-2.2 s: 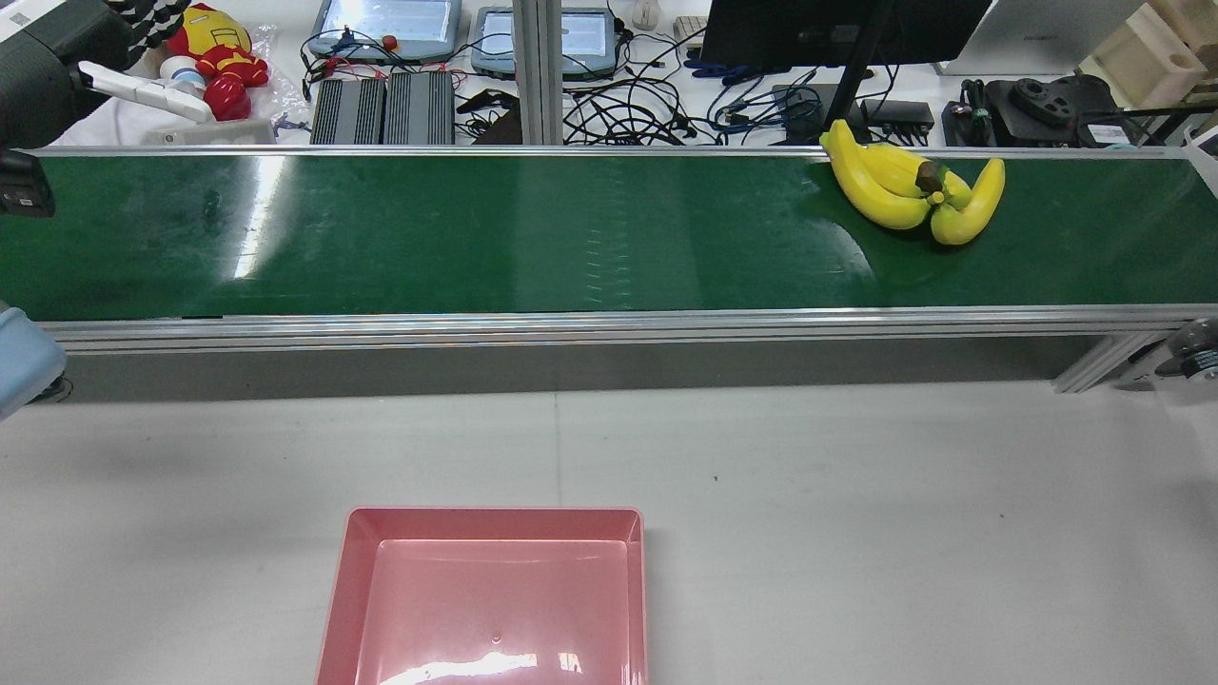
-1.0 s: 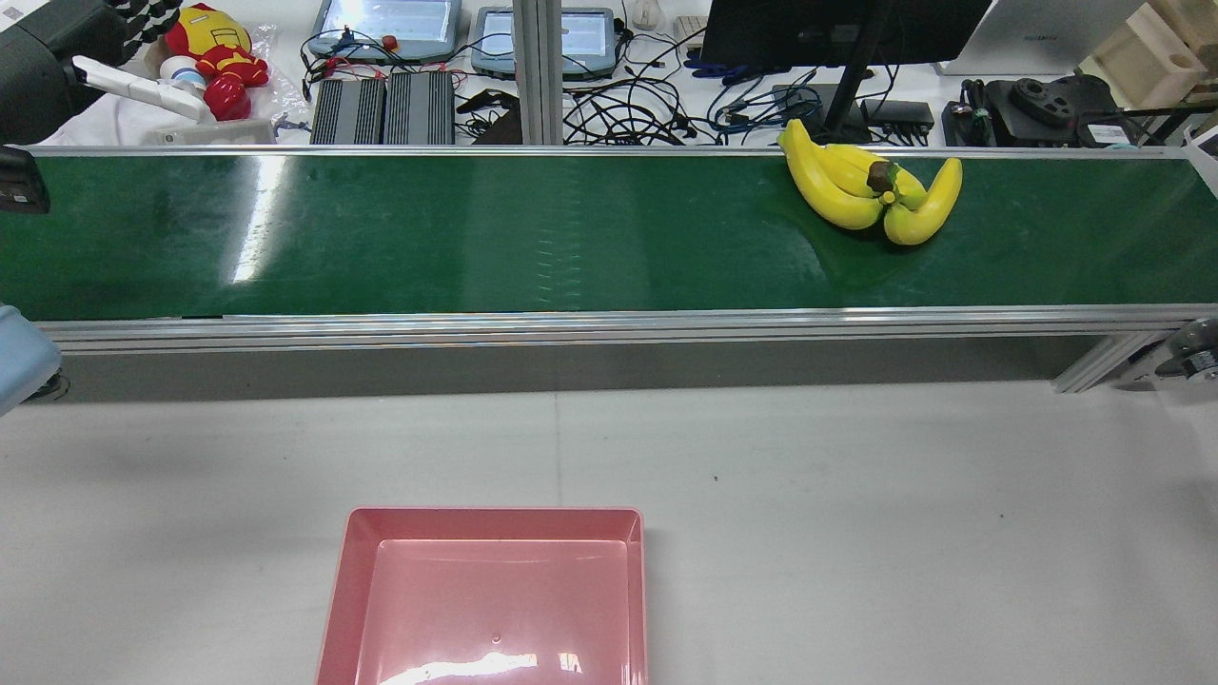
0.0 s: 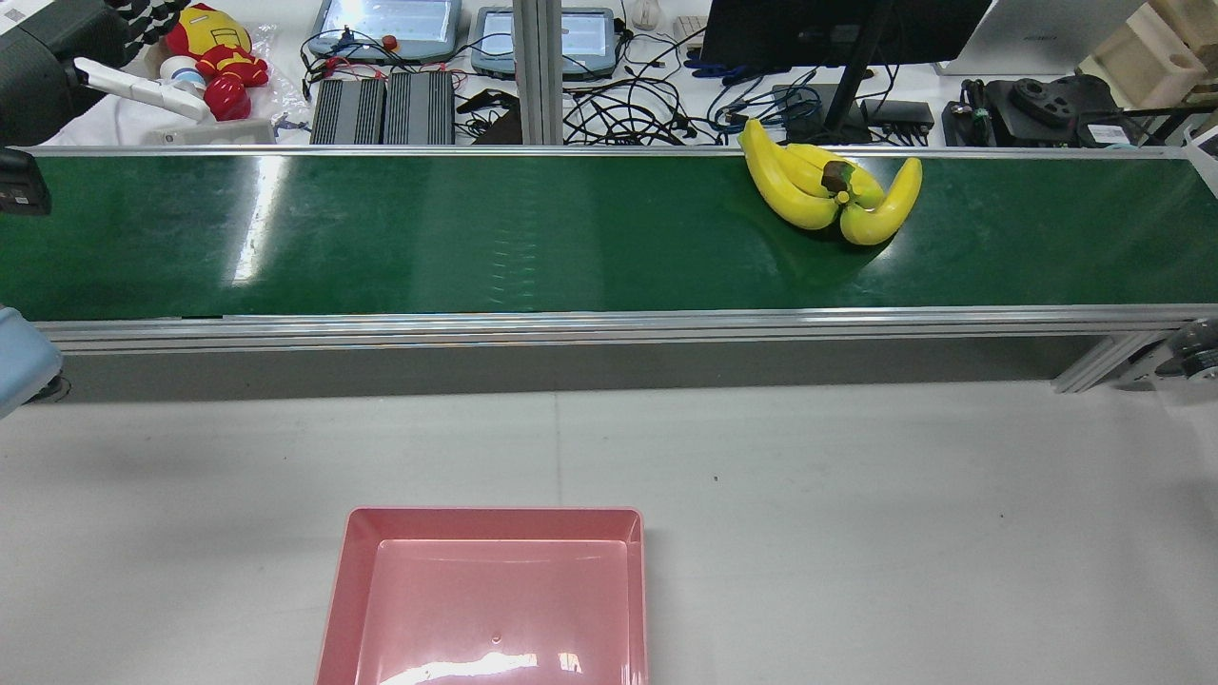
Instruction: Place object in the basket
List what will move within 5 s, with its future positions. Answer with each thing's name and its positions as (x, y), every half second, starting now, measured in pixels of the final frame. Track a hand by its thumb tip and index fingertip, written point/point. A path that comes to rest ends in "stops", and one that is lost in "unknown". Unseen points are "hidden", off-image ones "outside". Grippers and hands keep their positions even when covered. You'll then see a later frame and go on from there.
bunch of yellow bananas: (828, 188) (808, 188) (788, 188) (768, 188) (748, 188) (726, 188) (705, 188) (684, 188) (663, 188) (644, 188) (623, 188)

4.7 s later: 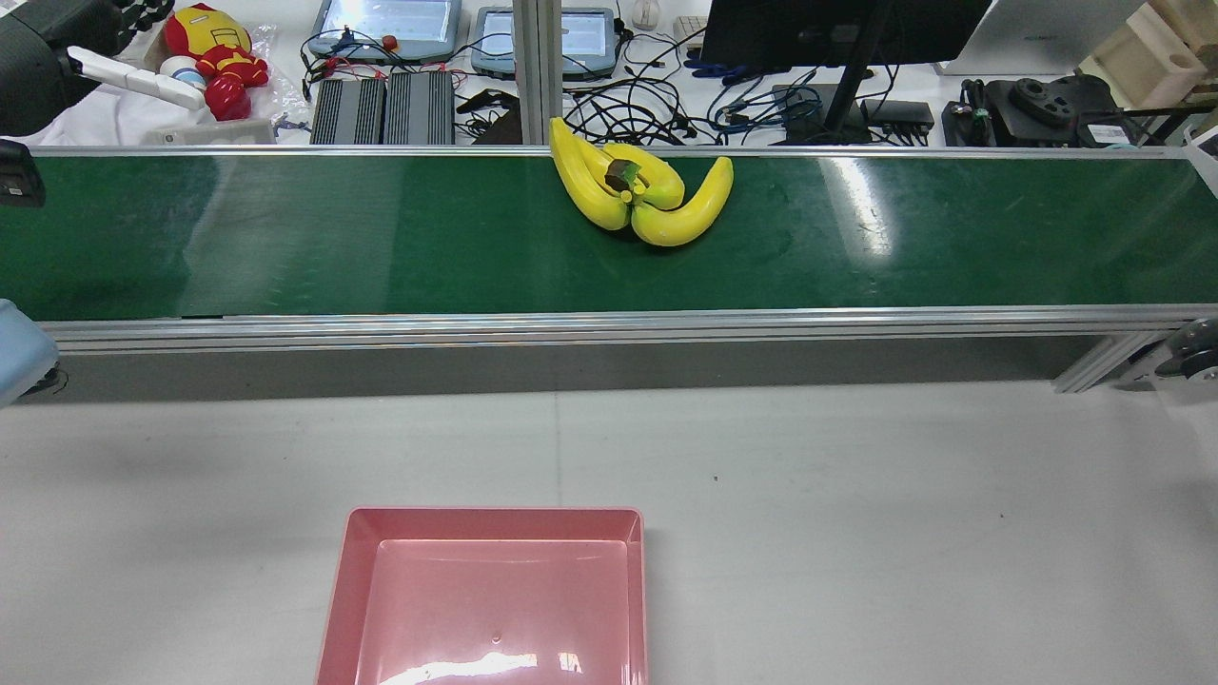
bunch of yellow bananas: (636, 188) (615, 188) (593, 188) (571, 188) (551, 188) (529, 188) (507, 188) (486, 188) (465, 189) (445, 190) (430, 190)
five-fingered robot hand: (200, 101)/(175, 0) (196, 99)/(169, 0) (195, 99)/(166, 0) (196, 101)/(164, 0) (216, 118)/(183, 1) (276, 164)/(255, 3) (329, 166)/(305, 2) (379, 219)/(389, 19) (391, 243)/(404, 52) (397, 249)/(411, 71) (410, 254)/(426, 84)

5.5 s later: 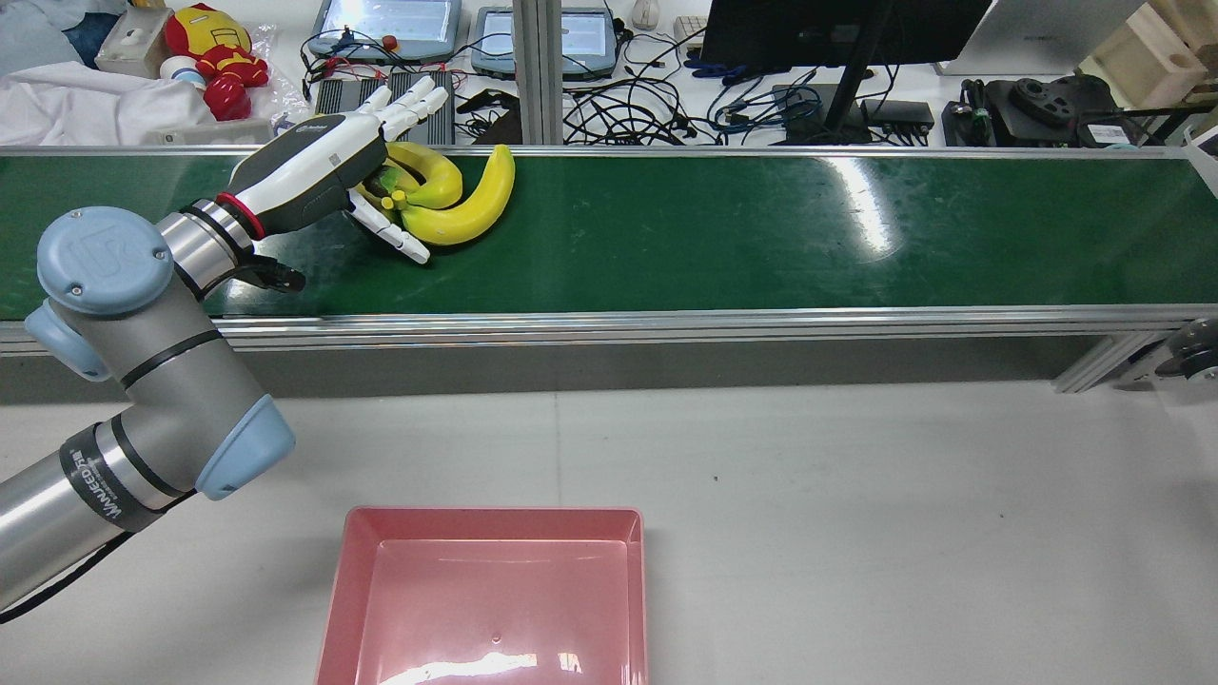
bunch of yellow bananas: (419, 188) (404, 188) (393, 190) (383, 192) (381, 208) (410, 281) (406, 371) (377, 475) (452, 529) (527, 583) (534, 603)
five-fingered robot hand: (424, 257)/(445, 93) (424, 257)/(453, 144) (426, 244)/(435, 147) (428, 231)/(416, 150) (437, 236)/(409, 166) (471, 311)/(448, 234) (471, 401)/(450, 320) (438, 504)/(418, 424) (476, 562)/(466, 495) (515, 621)/(514, 566) (506, 638)/(539, 501)

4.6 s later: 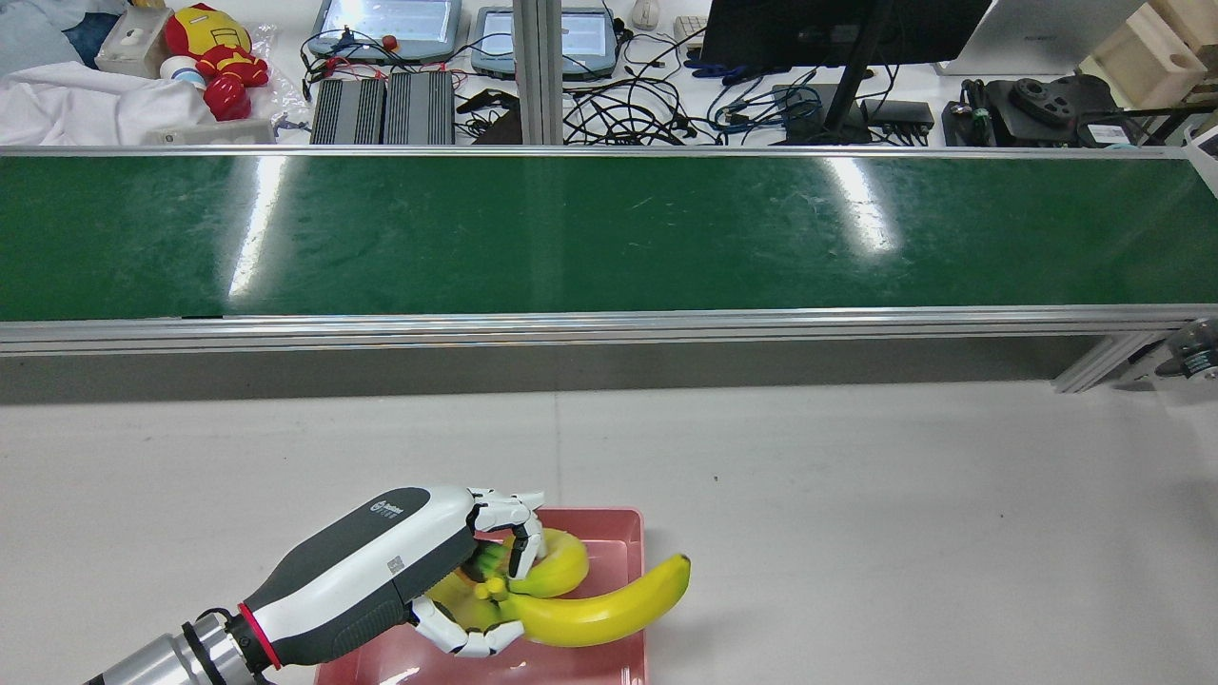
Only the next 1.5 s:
five-fingered robot hand: (520, 628)/(520, 575) (505, 640)/(542, 491) (460, 612)/(511, 431) (344, 472)/(424, 304)

